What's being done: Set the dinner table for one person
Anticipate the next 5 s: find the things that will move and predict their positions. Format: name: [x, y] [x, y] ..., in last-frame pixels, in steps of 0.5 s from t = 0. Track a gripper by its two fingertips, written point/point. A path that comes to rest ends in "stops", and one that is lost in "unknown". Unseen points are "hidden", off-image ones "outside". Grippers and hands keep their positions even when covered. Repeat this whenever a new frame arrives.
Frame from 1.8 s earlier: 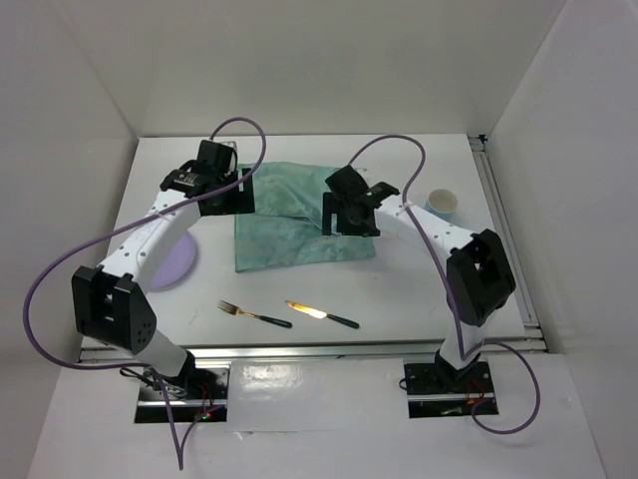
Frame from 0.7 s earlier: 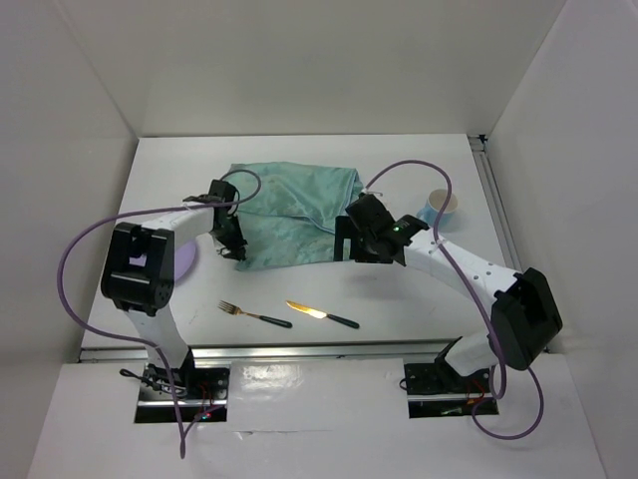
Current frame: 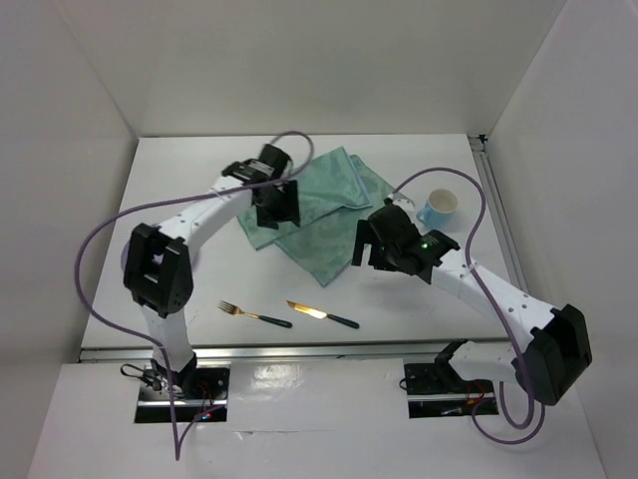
green patterned cloth placemat: [323, 212] [323, 212] [323, 212] [321, 209] [306, 188] [315, 209] [320, 219] stops
robot's left gripper: [277, 227]/[297, 224] [233, 254]/[257, 243] [251, 245]/[266, 237] [260, 240]/[260, 240] [243, 150]/[243, 150] [210, 246]/[219, 220] [220, 214]/[232, 209] [199, 255]/[220, 246] [209, 260]/[224, 253] [218, 253]/[218, 253] [218, 227]/[218, 227]
robot's right gripper: [355, 258]/[388, 262] [321, 279]/[339, 275] [315, 273]/[327, 269] [324, 269]/[324, 269] [365, 200]/[365, 200] [373, 246]/[381, 245] [362, 237]/[370, 239] [370, 279]/[386, 295] [371, 275]/[385, 293] [372, 273]/[385, 291] [370, 273]/[371, 273]

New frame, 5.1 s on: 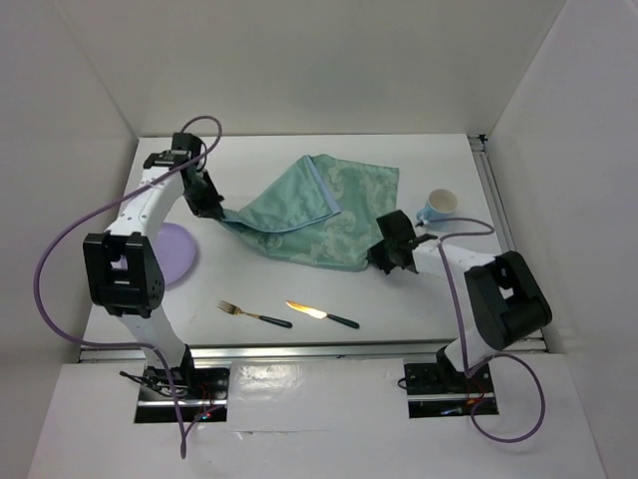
green patterned cloth placemat: [319, 215] [296, 172] [293, 166] [303, 162] [302, 166] [300, 170] [304, 190] [308, 201] [308, 202] [310, 214] [307, 224]
robot's left gripper: [221, 216]/[221, 216] [180, 158]/[180, 158] [182, 170]/[182, 170] [164, 128]/[164, 128] [187, 94]/[187, 94] [204, 108]/[204, 108] [198, 205]/[209, 178] [236, 201]/[236, 201] [242, 227]/[242, 227] [240, 246]/[240, 246] [236, 260]/[236, 260]
robot's right gripper: [371, 257]/[371, 257] [398, 127]/[398, 127] [404, 163]/[404, 163] [419, 111]/[419, 111] [407, 75]/[407, 75] [408, 80]/[408, 80] [368, 181]/[385, 194] [366, 180]/[366, 180] [364, 226]/[364, 226] [369, 248]/[369, 248] [366, 253]/[366, 253]

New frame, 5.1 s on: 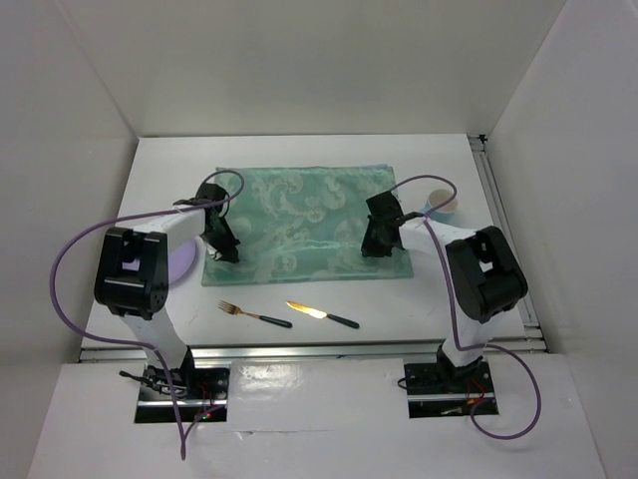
light blue mug: [439, 209] [439, 209] [439, 209] [440, 209] [400, 160] [380, 166] [380, 170] stops
purple plate: [159, 255] [159, 255] [159, 255] [159, 255] [159, 255] [159, 255] [159, 255] [159, 255] [159, 255] [159, 255] [170, 235]
robot's left gripper: [235, 260]/[235, 260] [226, 236]/[236, 231] [220, 222]/[232, 217] [219, 225]/[230, 221] [219, 230]/[229, 226] [196, 235]/[208, 229] [175, 249]/[194, 236] [155, 272]/[172, 252] [146, 294]/[157, 272] [146, 296]/[151, 281] [154, 282]/[154, 281]
robot's right gripper: [366, 254]/[366, 254] [371, 215]/[392, 223] [452, 204]/[472, 221] [454, 218]/[455, 219] [418, 157]/[421, 158] [393, 177]/[395, 177] [392, 175]/[395, 175] [375, 169]/[403, 177] [384, 138]/[415, 148] [391, 159]/[423, 167] [396, 167]/[428, 174]

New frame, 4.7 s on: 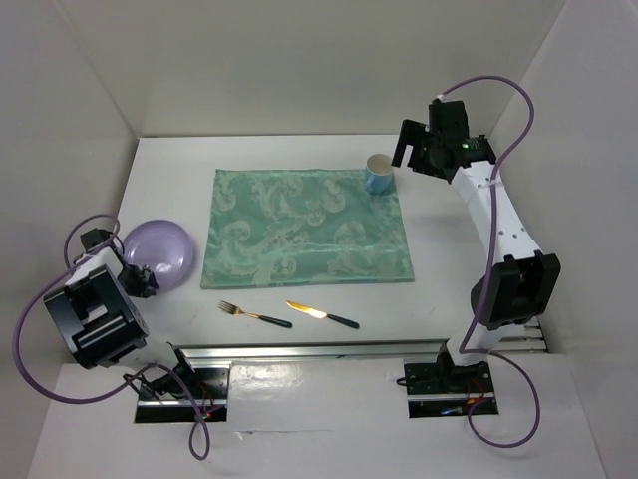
purple plate: [157, 254] [182, 217] [229, 200] [292, 214] [309, 220] stops
gold knife with dark handle: [323, 314] [323, 314] [323, 314] [323, 314] [323, 314] [323, 314] [320, 316] [324, 308] [355, 272] [378, 240] [376, 235]
robot's left gripper: [153, 293]/[154, 288] [155, 262]/[155, 261] [210, 214]/[211, 214] [260, 227]/[262, 227] [275, 237]/[283, 232] [259, 218]/[287, 205] [241, 217]/[270, 203] [223, 224]/[252, 209] [233, 305]/[259, 293] [248, 316]/[273, 303] [255, 324]/[273, 312]
robot's right gripper: [395, 162]/[427, 170] [399, 171]/[431, 179] [407, 194]/[439, 202] [407, 225]/[439, 232] [359, 262]/[385, 258] [333, 314]/[350, 304] [326, 321]/[333, 316] [327, 329]/[329, 327] [362, 264]/[365, 263] [379, 242]/[382, 242] [365, 234]/[391, 234]

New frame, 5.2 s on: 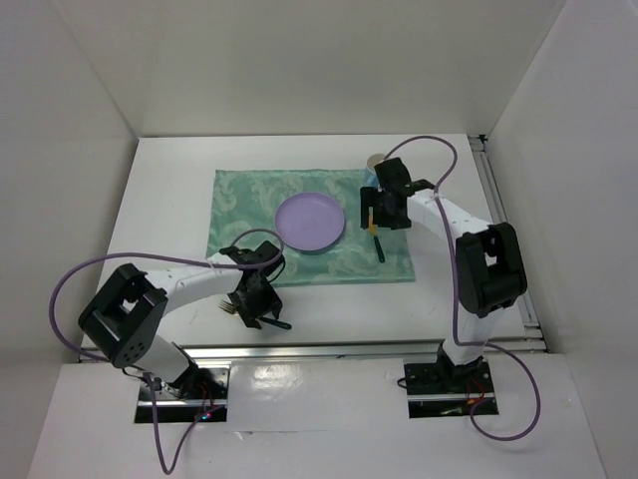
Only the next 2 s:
gold fork with dark handle: [255, 316] [248, 273] [248, 232] stops
robot's left gripper: [259, 326]/[275, 316] [253, 322]/[253, 322] [249, 239]/[249, 239] [248, 237]/[248, 237] [238, 221]/[260, 221]
robot's right gripper: [365, 227]/[392, 227] [367, 223]/[395, 222] [378, 205]/[411, 208] [396, 212]/[431, 217] [407, 210]/[442, 219]

